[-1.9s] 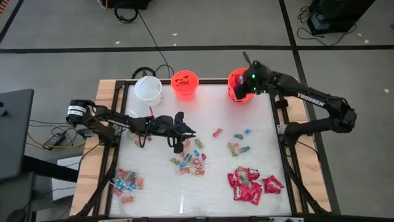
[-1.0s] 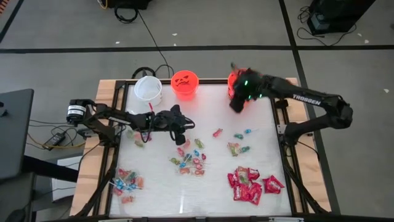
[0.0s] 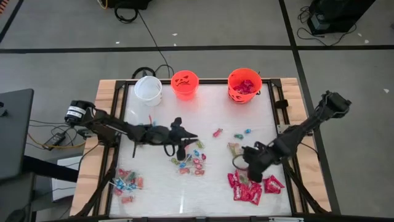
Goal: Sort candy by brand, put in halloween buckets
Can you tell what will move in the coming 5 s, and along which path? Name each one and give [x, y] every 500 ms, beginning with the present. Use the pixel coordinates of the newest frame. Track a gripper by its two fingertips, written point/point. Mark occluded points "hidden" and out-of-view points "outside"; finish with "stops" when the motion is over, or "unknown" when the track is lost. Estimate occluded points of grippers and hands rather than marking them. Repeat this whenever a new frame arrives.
red Skittles packet: hidden hidden hidden [244, 143] [244, 88] hidden hidden hidden [243, 88] stops
orange-pink lollipop: [242, 170] [239, 167] [235, 165] stops
robot's left gripper: [198, 136]/[198, 139] [197, 139]/[198, 142] [197, 139]/[198, 142] [198, 140]/[199, 144] [201, 142]/[201, 145] [198, 124]/[199, 127] [198, 124]/[199, 127] [196, 121]/[197, 124] [195, 125]/[196, 128] stops
robot's right gripper: [247, 170]/[248, 164] [253, 176]/[254, 170] [248, 173]/[248, 171] [237, 146]/[237, 146] [242, 93]/[242, 93] [242, 83]/[244, 81] [239, 81]/[243, 78] [227, 106]/[230, 102] [239, 140]/[241, 136] [263, 173]/[266, 169] [274, 190]/[276, 185]

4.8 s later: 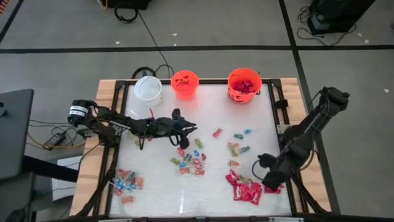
red Skittles packet: [274, 184] hidden hidden [232, 158] [213, 139] [215, 138] [216, 136] [216, 132] [216, 126] [214, 124] [214, 124]
red Skittles packet: [272, 187] hidden hidden [236, 163] [218, 144] [216, 145] [215, 146] [213, 144] [211, 138] stops
red Skittles packet: [241, 192] [241, 192] [239, 193] [229, 193] stops
green lollipop: [243, 179] [242, 178] [240, 177] [234, 173] stops
robot's left gripper: [196, 125]/[197, 128] [196, 125]/[197, 128] [196, 125]/[197, 128] [196, 125]/[197, 128] [196, 125]/[197, 128] [196, 126]/[197, 129] [195, 127]/[196, 130] [197, 126]/[198, 129] [195, 125]/[196, 128] [187, 119]/[188, 122] [187, 121]/[187, 124]
robot's right gripper: [270, 183]/[273, 179] [272, 191]/[273, 186] [262, 182]/[262, 182] [235, 153]/[235, 152] [225, 135]/[228, 129] [217, 148]/[219, 141] [219, 150]/[220, 144] [214, 147]/[215, 146] [215, 131]/[216, 130] [212, 127]/[213, 126] [214, 132]/[214, 131]

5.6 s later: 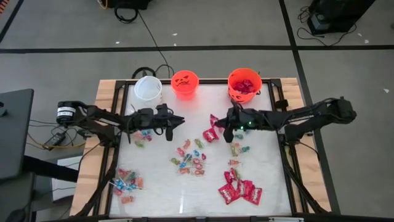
red Skittles packet: [215, 121] [230, 98] [239, 84] [241, 86] stops
red Skittles packet: [211, 135] [211, 135] [211, 135] [211, 135] [211, 135] [210, 136] [209, 136] [209, 135] [209, 135] [219, 118] [237, 89]
robot's right gripper: [215, 123]/[216, 122] [231, 97]/[231, 97] [239, 85]/[241, 84] [224, 117]/[224, 112] [215, 140]/[215, 134] [214, 140]/[214, 138] [212, 120]/[212, 120] [212, 136]/[212, 132] [209, 142]/[210, 135] [211, 127]/[211, 126] [239, 89]/[240, 88]

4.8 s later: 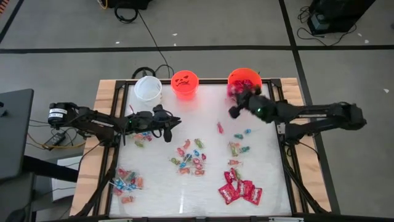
red Skittles packet: [235, 90] [242, 87] [244, 87] [244, 88] [244, 88] [244, 88] [244, 88] hidden hidden hidden [244, 88]
red Skittles packet: [230, 176] [230, 176] [230, 176] [230, 176] [231, 177] [226, 170] [223, 139] [233, 89] [240, 84] [240, 86] [244, 86]
robot's left gripper: [180, 118]/[182, 121] [180, 118]/[181, 121] [180, 119]/[181, 122] [179, 119]/[180, 122] [176, 123]/[177, 125] [174, 127]/[176, 130] [175, 130]/[176, 133] [175, 130]/[176, 133] [175, 123]/[176, 125] [177, 121]/[178, 124] [180, 123]/[181, 126]
robot's right gripper: [233, 93]/[233, 93] [243, 89]/[247, 86] [232, 119]/[234, 115] [230, 164]/[229, 157] [230, 183]/[228, 173] [227, 179]/[227, 178] [216, 137]/[216, 137] [230, 86]/[230, 86] [240, 77]/[242, 76] [227, 96]/[229, 93] [222, 141]/[222, 137]

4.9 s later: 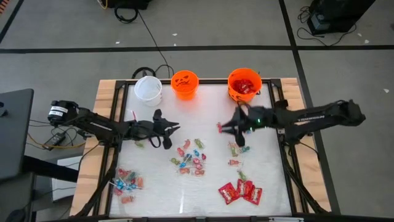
red Skittles packet: [229, 193] [229, 193] [229, 193] [227, 191] [225, 189] [223, 137] [240, 85] hidden [243, 87] stops
robot's left gripper: [179, 124]/[180, 127] [181, 120]/[182, 123] [183, 118]/[184, 121] [184, 122]/[185, 125] [185, 129]/[185, 132] [184, 128]/[185, 132] [185, 129]/[185, 132] [185, 130]/[185, 133] [184, 129]/[185, 132] [185, 122]/[185, 125] [185, 121]/[185, 124]
robot's right gripper: [221, 132]/[221, 127] [231, 174]/[230, 170] [227, 198]/[225, 193] [230, 201]/[228, 194] [225, 192]/[224, 186] [222, 140]/[223, 138] [236, 88]/[237, 87] [239, 83]/[244, 80] [235, 115]/[239, 110] [244, 161]/[247, 157] [245, 191]/[249, 187]

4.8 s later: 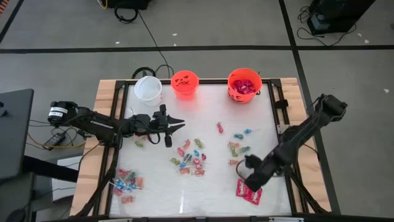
red Skittles packet: [244, 188] [244, 188] [237, 175] [231, 136] [236, 102] [242, 85] stops
green lollipop: [241, 175] hidden hidden [237, 166] stops
robot's right gripper: [251, 184]/[255, 180] [245, 193]/[249, 189] [238, 180]/[239, 180] [231, 138]/[231, 138] [242, 89]/[242, 88] [244, 79]/[248, 77] [236, 130]/[238, 126] [241, 161]/[243, 156] [244, 176]/[248, 173] [248, 188]/[252, 185] [250, 198]/[253, 195]

